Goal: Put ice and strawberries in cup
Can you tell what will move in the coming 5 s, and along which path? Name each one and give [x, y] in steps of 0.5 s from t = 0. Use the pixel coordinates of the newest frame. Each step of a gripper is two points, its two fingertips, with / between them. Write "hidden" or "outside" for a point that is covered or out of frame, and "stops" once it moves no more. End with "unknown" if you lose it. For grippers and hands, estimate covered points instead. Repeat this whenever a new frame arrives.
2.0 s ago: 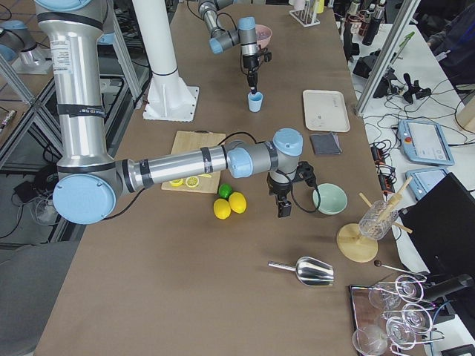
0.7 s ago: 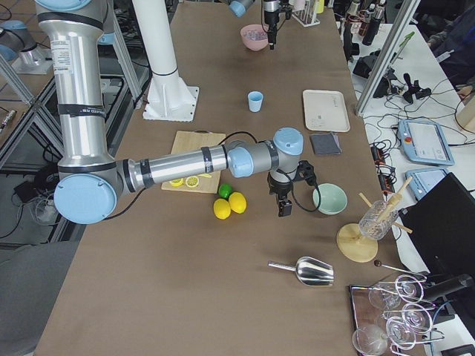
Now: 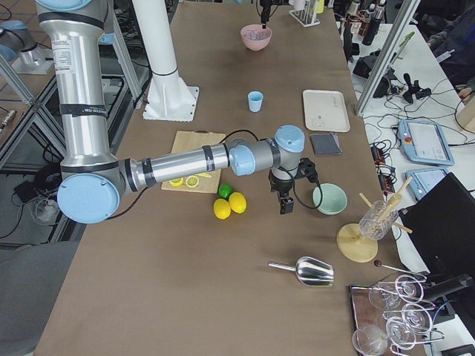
clear ice cube: [253, 38] [253, 38] [253, 38] [253, 38] [253, 38] [253, 38] [255, 34] [259, 28] [263, 21] [269, 23] [274, 37]
robot's left gripper: [267, 24]/[264, 31] [259, 24]/[257, 30] [256, 31]/[254, 38] [255, 33]/[254, 39] [255, 35]/[254, 40] [254, 36]/[253, 41] [254, 37]/[253, 41] [253, 38]/[253, 39] [259, 26]/[259, 28] [271, 17]/[271, 19] [275, 37]/[274, 37]

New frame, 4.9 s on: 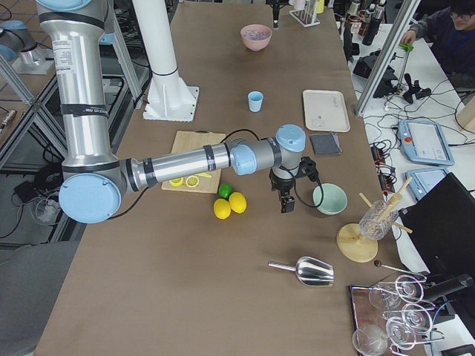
clear ice cube: [275, 29] [264, 66] [255, 87] [255, 92] [255, 95] hidden hidden hidden hidden hidden hidden
robot's left gripper: [275, 30]/[275, 31] [263, 71]/[263, 72] [255, 91]/[254, 92] [256, 97]/[255, 98] [255, 95]/[255, 96] [255, 92]/[255, 93] [257, 87]/[256, 90] [263, 79]/[263, 84] [272, 56]/[272, 61] [277, 41]/[276, 45] [278, 38]/[277, 42]
robot's right gripper: [274, 191]/[284, 211] [275, 191]/[284, 211] [274, 193]/[283, 213] [275, 191]/[284, 210] [274, 191]/[283, 211] [275, 190]/[284, 209] [281, 184]/[291, 203] [284, 175]/[294, 193] [276, 160]/[287, 176] [267, 149]/[274, 164] [259, 149]/[266, 163]

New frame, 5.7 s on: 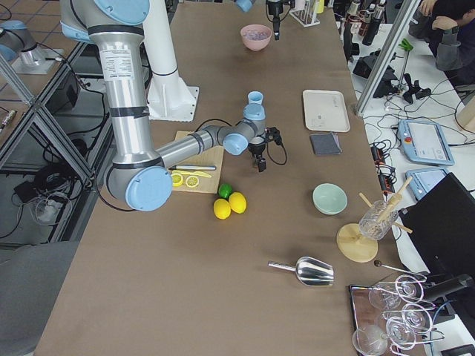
red strawberry: [257, 163] [257, 163] [257, 145] [258, 118] [258, 90] [257, 89] hidden hidden hidden hidden hidden
robot's left gripper: [278, 38]/[277, 42] [278, 38]/[277, 42] [278, 38]/[277, 42] [281, 28]/[279, 33] [281, 4]/[278, 9] [279, 1]/[277, 6] stops
robot's right gripper: [255, 157]/[261, 171] [256, 161]/[259, 168] [260, 153]/[262, 158] [266, 118]/[268, 124] [257, 85]/[259, 90] [254, 85]/[256, 90] [253, 89]/[255, 94] [254, 88]/[258, 98] [262, 88]/[268, 100] [278, 93]/[283, 106] [290, 141]/[298, 156]

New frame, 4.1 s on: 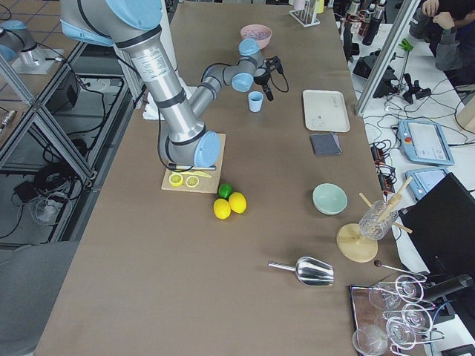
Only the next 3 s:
robot's left gripper: [280, 2]/[278, 7] [282, 2]/[279, 7] outside/[280, 4] outside outside outside/[275, 4] outside/[275, 4]
robot's right gripper: [265, 87]/[271, 100] [280, 99]/[285, 113] [291, 150]/[299, 166] [282, 186]/[289, 205] [273, 199]/[277, 220] [270, 206]/[272, 229] [268, 212]/[268, 237]

